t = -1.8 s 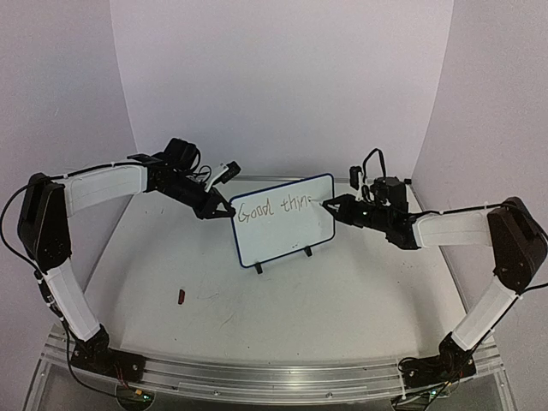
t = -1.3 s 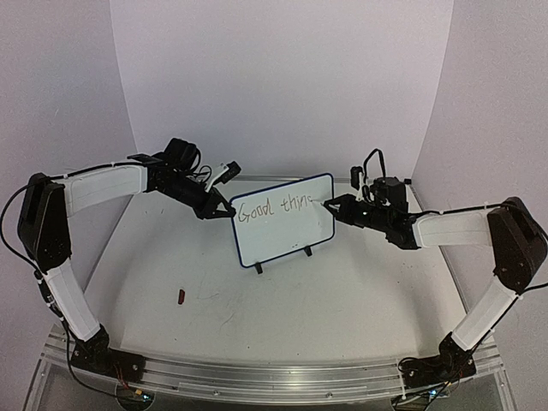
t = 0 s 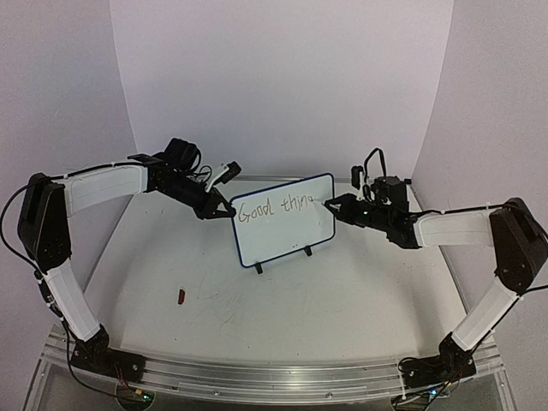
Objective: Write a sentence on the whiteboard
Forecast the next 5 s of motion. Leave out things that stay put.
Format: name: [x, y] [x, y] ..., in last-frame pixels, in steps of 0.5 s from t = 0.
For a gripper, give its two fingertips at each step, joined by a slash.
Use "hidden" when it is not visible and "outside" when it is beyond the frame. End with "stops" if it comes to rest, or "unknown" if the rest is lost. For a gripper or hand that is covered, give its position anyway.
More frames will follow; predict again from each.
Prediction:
white marker pen: [327, 205] [326, 217] [325, 219] [335, 199] [333, 198] [331, 199] [329, 200] [330, 201] [330, 201] [334, 200] [339, 199]
right gripper: [325, 205]/[325, 202] [324, 218]/[325, 214] [322, 220]/[323, 216] [332, 199]/[334, 195] [330, 199]/[332, 195] [328, 200]/[329, 196] [326, 201]/[327, 198] [327, 202]/[328, 198] [328, 202]/[329, 199] [332, 201]/[333, 198] [335, 200]/[337, 196]

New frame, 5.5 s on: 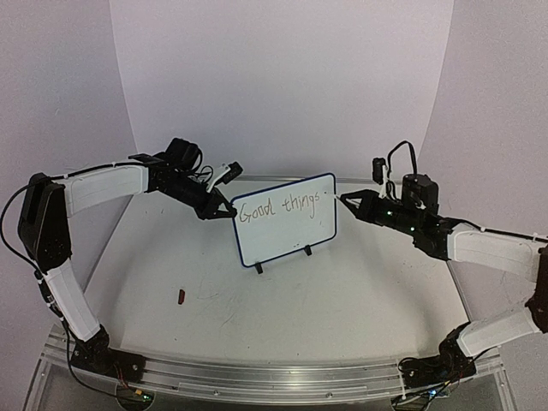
white marker pen: [342, 199] [302, 226] [267, 248] [265, 242] [265, 242] [261, 244] [259, 244] [260, 245] [261, 246] [263, 245] [268, 240]
right gripper: [339, 199]/[341, 195] [299, 227]/[300, 223] [263, 249]/[264, 245] [261, 242]/[262, 238] [261, 243]/[262, 240] [257, 245]/[259, 240] [256, 245]/[258, 241] [256, 246]/[258, 242] [257, 246]/[259, 242] [260, 245]/[261, 242] [264, 241]/[266, 238]

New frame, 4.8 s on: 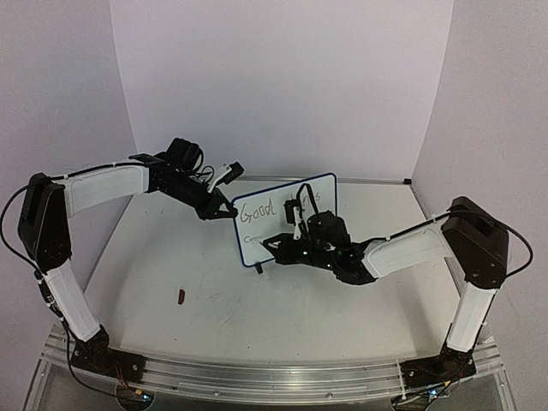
white marker pen: [266, 243] [273, 235] [270, 234] [269, 235] [270, 235] [270, 236] [270, 240] [270, 238] [270, 235] [270, 233] [275, 235]
right gripper: [262, 244]/[264, 241] [269, 235]/[270, 232] [266, 234]/[268, 231] [265, 236]/[267, 232] [266, 236]/[267, 232] [267, 237]/[268, 233] [267, 241]/[268, 238] [267, 239]/[268, 235] [266, 235]/[267, 232] [265, 234]/[267, 230] [271, 236]/[273, 231]

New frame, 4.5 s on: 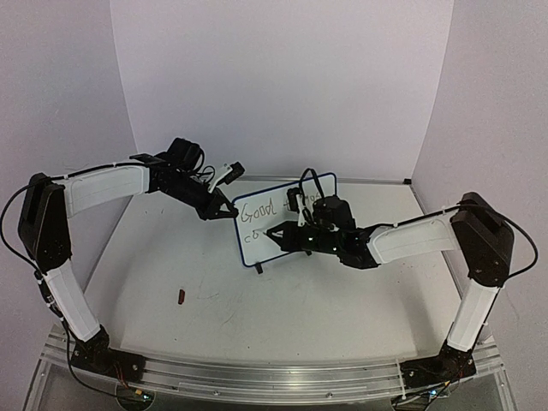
white marker pen: [270, 233] [275, 235] [276, 236] [275, 237] [274, 236] [276, 231] [279, 235] [281, 234] [283, 233] [285, 236] [288, 236]
right gripper: [265, 234]/[267, 230] [271, 236]/[273, 231] [273, 237]/[274, 233] [272, 238]/[273, 234] [271, 237]/[272, 234] [273, 232]/[275, 228] [276, 236]/[277, 232] [278, 234]/[279, 231] [280, 233]/[281, 230] [281, 236]/[283, 232] [284, 237]/[286, 233]

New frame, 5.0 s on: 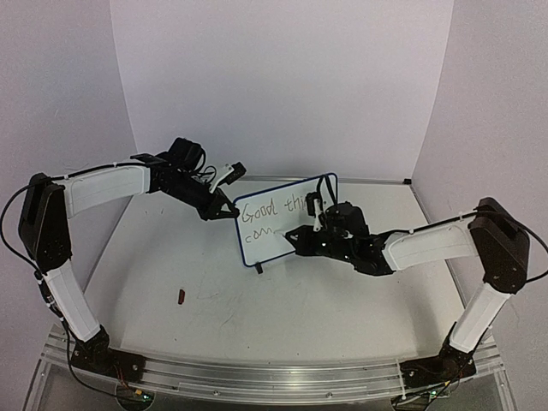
white marker pen: [288, 236] [286, 234] [285, 234] [286, 236] [288, 229] [286, 225] [286, 227] [288, 229] [289, 230] stops
right gripper: [284, 237]/[286, 233] [283, 234]/[285, 230] [282, 234]/[283, 231] [283, 237]/[285, 233] [285, 229]/[286, 225] [283, 226]/[284, 223] [283, 227]/[285, 224] [285, 229]/[286, 226] [286, 230]/[287, 227] stops

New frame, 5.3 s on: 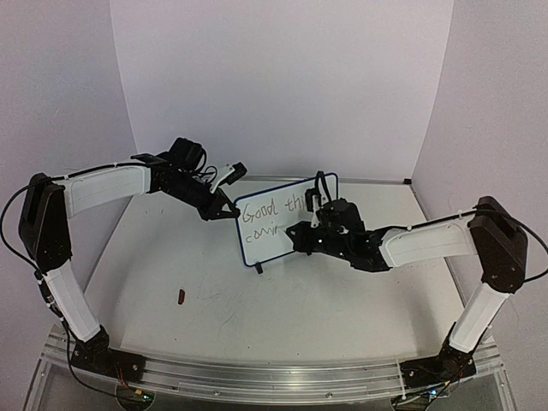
white marker pen: [288, 231] [289, 231] [289, 231] [290, 233] [292, 236] [301, 231] stops
right gripper: [285, 232]/[286, 229] [286, 231]/[288, 228] [287, 232]/[288, 228] [287, 233]/[288, 230] [290, 237]/[291, 233] [298, 232]/[299, 228] stops

